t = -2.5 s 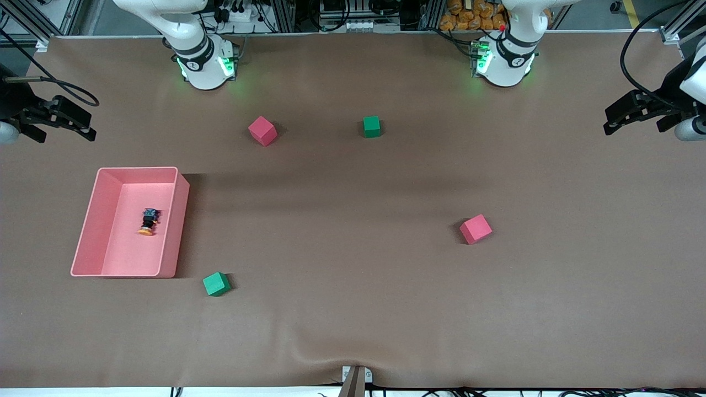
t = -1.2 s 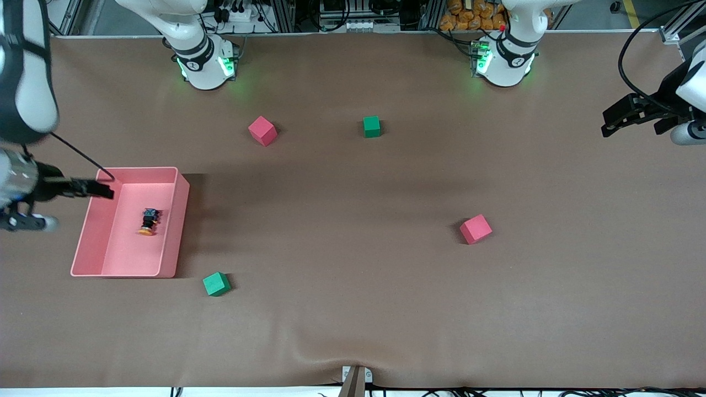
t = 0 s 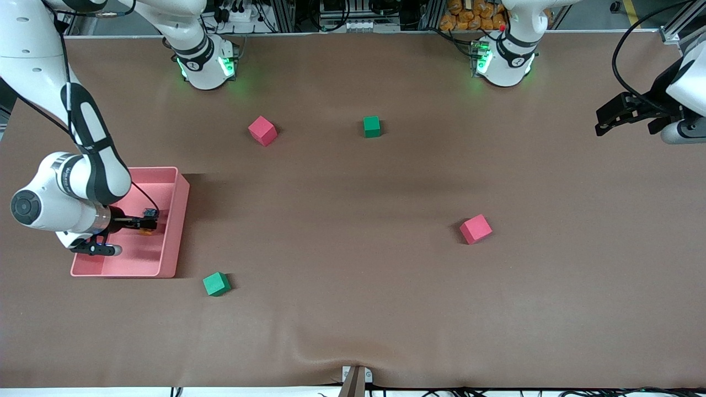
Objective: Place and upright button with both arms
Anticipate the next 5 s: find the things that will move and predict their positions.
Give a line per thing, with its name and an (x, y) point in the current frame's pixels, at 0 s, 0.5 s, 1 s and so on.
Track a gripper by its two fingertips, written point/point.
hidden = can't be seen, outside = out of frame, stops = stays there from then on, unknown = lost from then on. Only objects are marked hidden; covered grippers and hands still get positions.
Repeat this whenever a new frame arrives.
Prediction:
black push button with orange cap: (149, 221) (148, 220) (141, 219) (135, 218) (232, 220) (323, 217) (363, 211) (364, 209) stops
robot's left gripper: (599, 132)/(648, 130) (599, 132)/(648, 130) (601, 132)/(650, 130) (601, 132)/(650, 129) (603, 132)/(653, 129) (606, 133)/(655, 129) (604, 136)/(652, 132) (604, 136)/(652, 132) (604, 136)/(653, 132) (587, 143)/(632, 142) (482, 172)/(519, 177)
robot's right gripper: (127, 223)/(153, 225) (137, 225)/(155, 227) (139, 227)/(148, 227) (110, 222)/(120, 222) (195, 225)/(206, 227) (333, 224)/(344, 225) (362, 210)/(372, 209) (358, 212)/(372, 211) (344, 225)/(375, 223) (247, 241)/(283, 245) (139, 216)/(175, 229)

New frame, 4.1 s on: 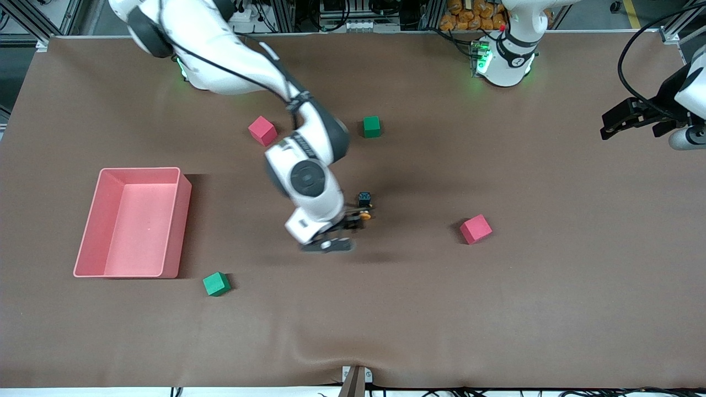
robot's left gripper: (605, 136)/(653, 132) (559, 152)/(600, 154) (453, 177)/(488, 184) (379, 192)/(409, 198) (350, 193)/(377, 199) (354, 198)/(379, 202) (355, 198)/(378, 200) (356, 201)/(377, 201) (359, 201)/(371, 201) (360, 203)/(372, 200) (354, 211)/(366, 204)
robot's right gripper: (320, 231)/(352, 230) (219, 236)/(256, 243) (116, 204)/(152, 218) (67, 161)/(110, 171) (54, 147)/(96, 155) (33, 142)/(78, 149) (41, 141)/(87, 147) stops

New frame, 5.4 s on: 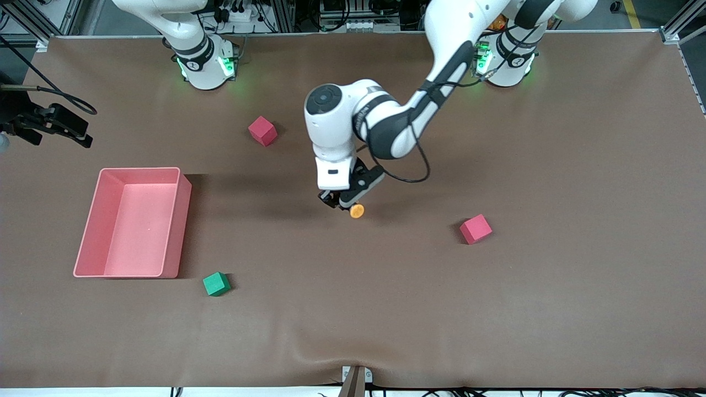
robot's left gripper: (341, 208)/(351, 199) (335, 207)/(345, 200) (344, 215)/(355, 210) (339, 211)/(357, 202) (325, 186)/(345, 175) (311, 148)/(335, 135) (375, 151)/(405, 137) (481, 154)/(517, 144) (561, 139)/(598, 135) (579, 118)/(617, 114) (596, 115)/(635, 111)

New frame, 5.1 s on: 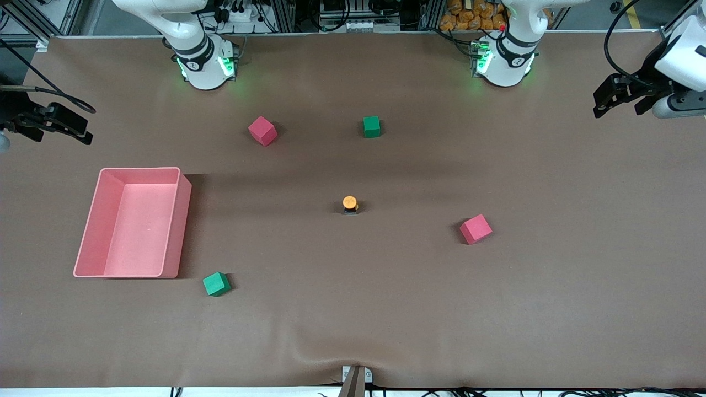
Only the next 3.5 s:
robot's left gripper: (597, 114)/(636, 111) (613, 114)/(652, 110) (620, 115)/(659, 110) (626, 114)/(665, 108) (627, 117)/(665, 111) (629, 117)/(668, 111) (630, 117)/(669, 111) (639, 116)/(678, 109)

